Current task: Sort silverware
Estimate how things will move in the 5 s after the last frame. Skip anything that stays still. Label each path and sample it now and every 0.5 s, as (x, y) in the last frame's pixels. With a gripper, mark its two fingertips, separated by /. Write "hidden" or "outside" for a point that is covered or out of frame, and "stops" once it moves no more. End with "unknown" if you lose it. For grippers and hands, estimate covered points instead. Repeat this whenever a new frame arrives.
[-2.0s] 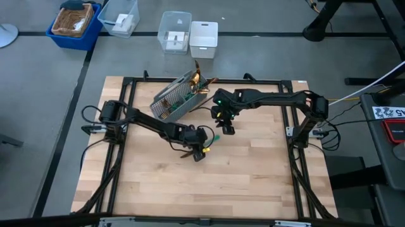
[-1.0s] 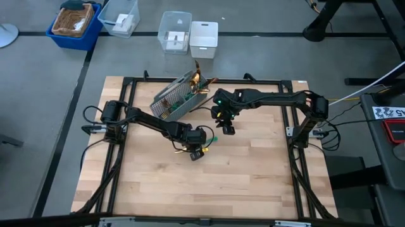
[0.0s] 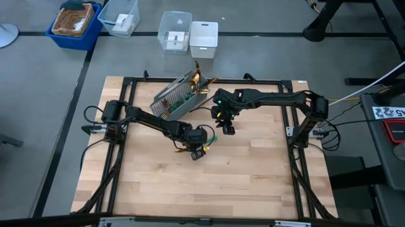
robot's left gripper: (197, 146)/(197, 146) (200, 148)/(200, 148) (203, 144)/(204, 147) (201, 145)/(202, 149) (198, 147)/(199, 150) (196, 150)/(196, 150) (197, 145)/(197, 146) (198, 146)/(199, 147) (195, 147)/(195, 147) (196, 151)/(196, 151) (191, 154)/(191, 154)
robot's right gripper: (216, 127)/(216, 123) (218, 128)/(217, 123) (220, 129)/(219, 124) (222, 130)/(222, 125) (222, 129)/(221, 125) (222, 129)/(221, 125) (222, 130)/(221, 125) (223, 130)/(222, 125) (218, 131)/(217, 127) (208, 141)/(207, 137) (200, 146)/(199, 141)

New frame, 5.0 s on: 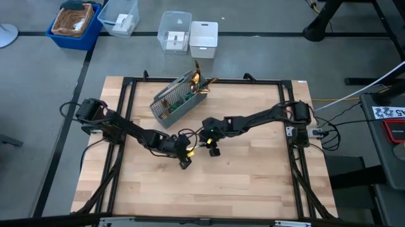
robot's left gripper: (191, 154)/(191, 154) (187, 156)/(187, 156) (186, 156)/(186, 156) (184, 155)/(184, 155) (187, 149)/(187, 149) (194, 145)/(194, 145) (194, 145)/(194, 145) (192, 146)/(192, 146) stops
robot's right gripper: (200, 146)/(199, 141) (203, 146)/(202, 141) (205, 146)/(205, 142) (213, 146)/(213, 144) (213, 148)/(213, 147) (211, 149)/(211, 149) (210, 148)/(210, 145) (209, 149)/(210, 145) (209, 150)/(210, 146) (209, 151)/(210, 147) (210, 147)/(210, 145)

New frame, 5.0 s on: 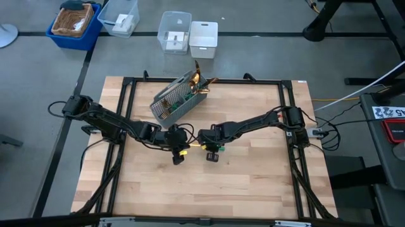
gold knife with green handle: (202, 146) (202, 146) (201, 150) (200, 152) (198, 152) (189, 146) (183, 129) (177, 109) (175, 86) (182, 70) (187, 67)
robot's left gripper: (190, 146)/(190, 147) (191, 146)/(191, 146) (191, 145)/(191, 148) (191, 145)/(191, 150) (179, 153)/(179, 155) (168, 150)/(168, 152) (162, 149)/(162, 150) (160, 144)/(160, 145) (154, 132)/(154, 134) (163, 109)/(164, 111) (184, 92)/(185, 93)
robot's right gripper: (210, 147)/(210, 145) (209, 148)/(210, 147) (207, 151)/(207, 150) (206, 154)/(207, 153) (205, 155)/(205, 153) (197, 151)/(197, 150) (186, 135)/(187, 133) (184, 118)/(184, 116) (182, 95)/(183, 94) (187, 74)/(188, 73) (193, 70)/(193, 68)

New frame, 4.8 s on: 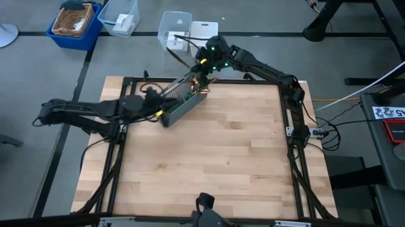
gold knife with green handle: (187, 66) (188, 67) (188, 69) (189, 72) (190, 75) (192, 78) (195, 77) stops
robot's left gripper: (176, 100)/(176, 101) (182, 74)/(183, 75) (170, 61)/(172, 61) (172, 57)/(173, 57) (177, 58)/(178, 59) (182, 61)/(183, 62) (182, 60)/(183, 61) (160, 56)/(161, 57) (156, 90)/(156, 91) (165, 114)/(165, 115) (166, 124)/(166, 125)
robot's right gripper: (192, 71)/(192, 70) (193, 70)/(193, 68) (194, 72)/(194, 70) (192, 75)/(193, 73) (193, 78)/(193, 77) (194, 79)/(195, 77) (197, 79)/(198, 74) (204, 68)/(205, 63) (225, 67)/(227, 62) (245, 100)/(246, 96) (258, 115)/(259, 111)

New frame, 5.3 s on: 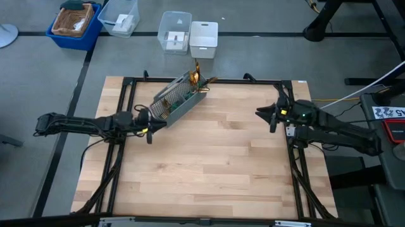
robot's left gripper: (167, 124)/(167, 125) (165, 123)/(166, 125) (165, 124)/(165, 126) (164, 124)/(165, 125) (163, 121)/(163, 122) (160, 118)/(160, 119) stops

